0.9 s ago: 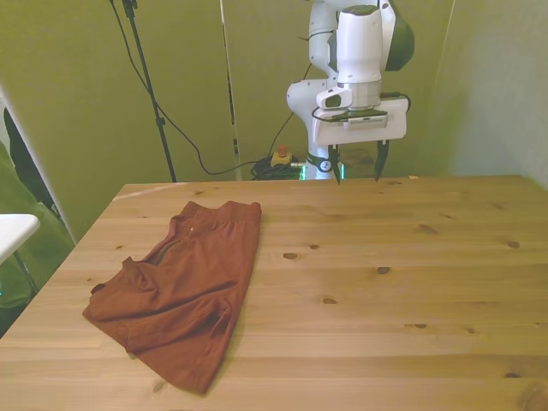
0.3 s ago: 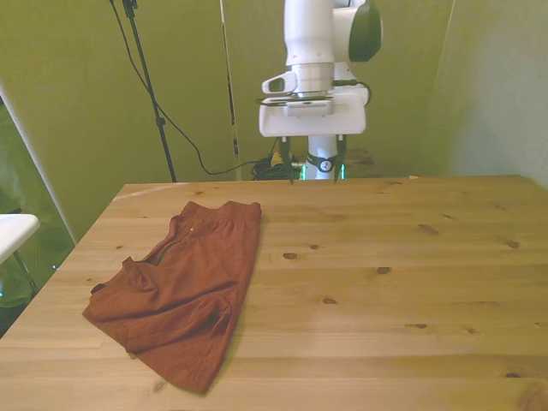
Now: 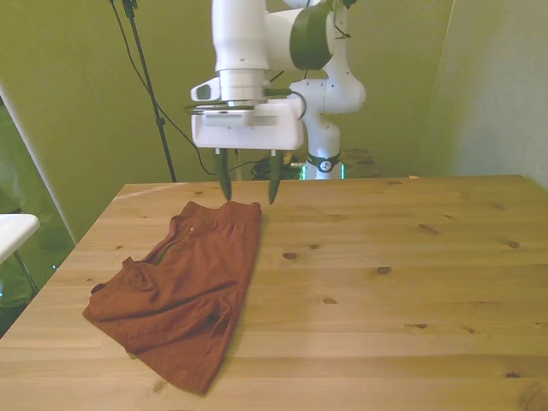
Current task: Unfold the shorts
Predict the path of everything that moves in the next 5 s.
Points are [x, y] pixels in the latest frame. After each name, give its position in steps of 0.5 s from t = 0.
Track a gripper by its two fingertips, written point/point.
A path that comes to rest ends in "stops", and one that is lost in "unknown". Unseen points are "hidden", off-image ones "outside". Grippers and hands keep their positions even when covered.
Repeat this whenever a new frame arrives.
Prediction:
rust-brown shorts: [183, 295] [183, 295] [183, 295] [183, 295] [183, 295] [183, 295] [184, 295] [185, 296] [236, 304] [255, 306] [262, 307]
gripper: [233, 196]/[271, 199] [135, 229]/[155, 238] [111, 265]/[124, 278] [118, 279]/[132, 293] [125, 286]/[134, 294] [131, 290]/[134, 292] [139, 279]/[139, 279] [244, 263]/[244, 263] [376, 268]/[376, 268] [410, 281]/[410, 281] [421, 263]/[435, 262]

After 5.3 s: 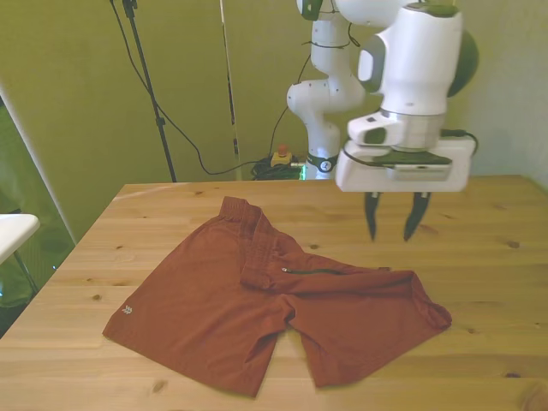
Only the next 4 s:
rust-brown shorts: [265, 307] [265, 307] [265, 307] [265, 307] [265, 307] [266, 307] [267, 307] [271, 302] [292, 295]
gripper: [368, 233]/[393, 233] [249, 231]/[292, 232] [228, 266]/[270, 257] [229, 290]/[269, 276] [244, 295]/[275, 283] [257, 292]/[270, 287] [268, 281]/[268, 281] [309, 242]/[309, 242] [367, 217]/[367, 217]

